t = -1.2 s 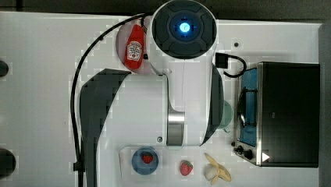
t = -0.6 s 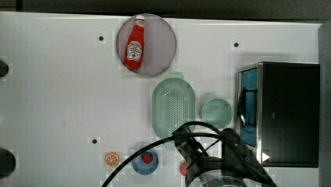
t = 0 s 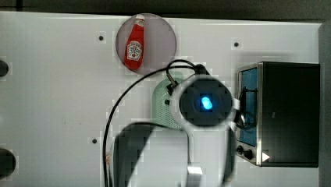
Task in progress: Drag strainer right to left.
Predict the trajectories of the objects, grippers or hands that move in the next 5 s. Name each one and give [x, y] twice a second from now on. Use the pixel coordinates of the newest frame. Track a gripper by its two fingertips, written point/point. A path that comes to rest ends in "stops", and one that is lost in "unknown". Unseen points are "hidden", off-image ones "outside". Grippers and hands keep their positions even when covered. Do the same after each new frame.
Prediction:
green oval strainer: [174, 110] [174, 110] [174, 110] [172, 112] [170, 111] [155, 111] [137, 111] [123, 112] [109, 109] [95, 107] [86, 107]
gripper: [192, 122]/[175, 96] [175, 124]/[167, 101] [173, 116]/[170, 94] [164, 125]/[161, 105] [161, 123]/[159, 103] [146, 120]/[145, 99] [119, 125]/[118, 105] [106, 122]/[106, 102] [97, 116]/[96, 95] [85, 119]/[84, 98] [71, 118]/[70, 97]

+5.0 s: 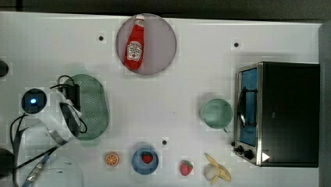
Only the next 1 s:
green oval strainer: [86, 107] [81, 109] [76, 110]
gripper: [72, 118]/[72, 97] [67, 119]/[66, 99] [64, 122]/[64, 101]

